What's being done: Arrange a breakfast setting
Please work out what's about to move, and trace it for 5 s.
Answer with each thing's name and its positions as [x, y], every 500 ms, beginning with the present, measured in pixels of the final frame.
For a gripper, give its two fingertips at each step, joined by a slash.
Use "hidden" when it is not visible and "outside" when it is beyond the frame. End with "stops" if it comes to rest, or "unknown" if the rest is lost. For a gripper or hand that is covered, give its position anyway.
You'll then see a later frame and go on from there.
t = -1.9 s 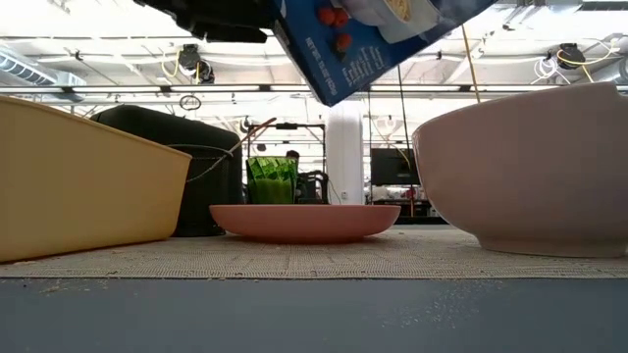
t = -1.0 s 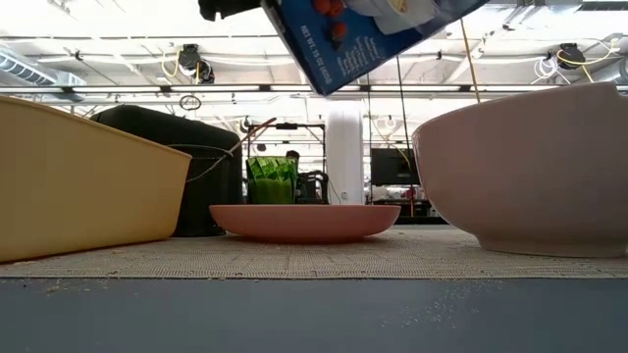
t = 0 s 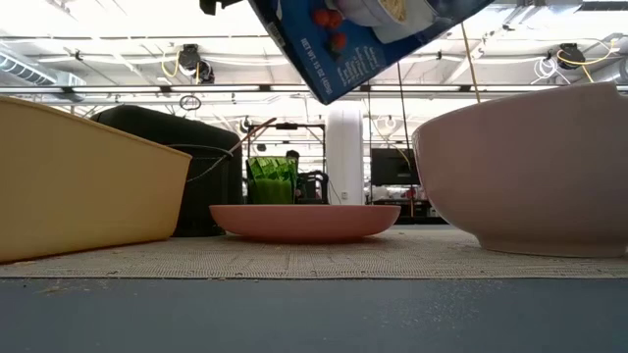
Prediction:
blue Frosted Flakes cereal box: [368, 24] [367, 24] [363, 22] [373, 27] [372, 21] [371, 14] [377, 17] [385, 24] [387, 21] [383, 29] [383, 29]
robot's right gripper: outside outside outside outside outside outside outside outside/[458, 16] stops

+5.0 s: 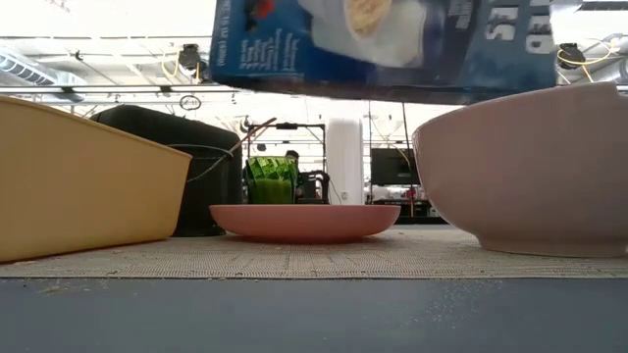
blue Frosted Flakes cereal box: [383, 29] [383, 32] [371, 41] [365, 47] [371, 43] [381, 37] [381, 34] [379, 35] [368, 42] [360, 38] [360, 36]

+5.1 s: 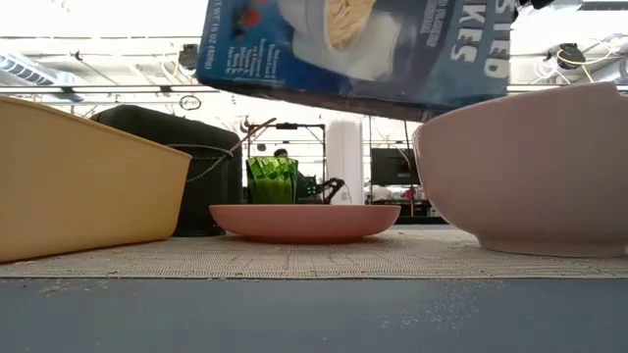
blue Frosted Flakes cereal box: [359, 36] [356, 39] [351, 42] [350, 41] [351, 36] [350, 29] [349, 28] [349, 28] [363, 18] [375, 11] [388, 4]
robot's right gripper: outside/[459, 17] outside/[459, 18] outside/[459, 18] outside/[459, 18] outside/[460, 18] outside/[460, 18] outside/[459, 18] outside/[463, 12] [524, 6]/[494, 35] [515, 31]/[485, 57] [517, 36]/[486, 60]

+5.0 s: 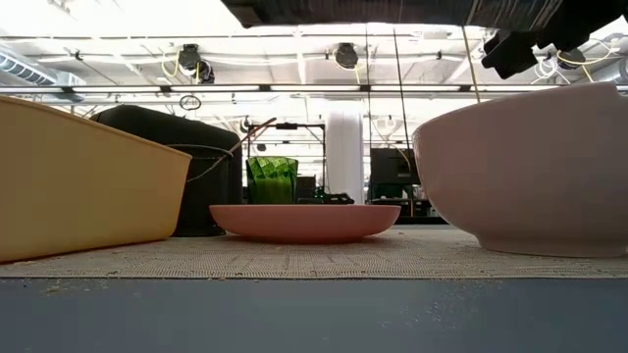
blue Frosted Flakes cereal box: [388, 4] [300, 1] [378, 2] hidden hidden hidden hidden hidden hidden hidden hidden
robot's right gripper: [517, 36]/[486, 60] [517, 36]/[486, 59] [513, 28]/[482, 53] [512, 26]/[481, 51] [512, 26]/[481, 51] outside outside outside outside outside outside

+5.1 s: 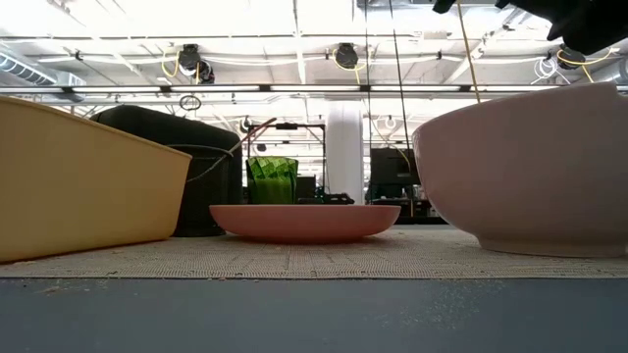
blue Frosted Flakes cereal box: hidden hidden hidden hidden hidden hidden [339, 7] [377, 13] [403, 23] [426, 34] [435, 54]
robot's right gripper: outside outside outside outside outside outside outside outside [454, 17]/[460, 23] [461, 19]/[467, 26] [466, 29]/[472, 34]

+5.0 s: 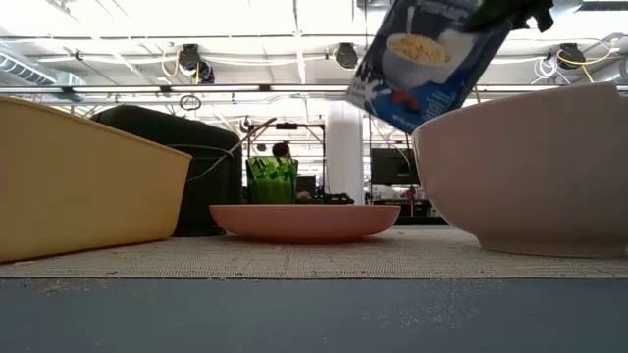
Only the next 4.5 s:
blue Frosted Flakes cereal box: [435, 54] [429, 120] [430, 131] [432, 143] [434, 155] stops
robot's right gripper: [466, 29]/[472, 34] [451, 88]/[458, 91] [453, 120]/[460, 122] [452, 121]/[460, 123] [451, 121]/[460, 123] [451, 121]/[460, 123] [451, 121]/[460, 123] [448, 121]/[462, 123] stops

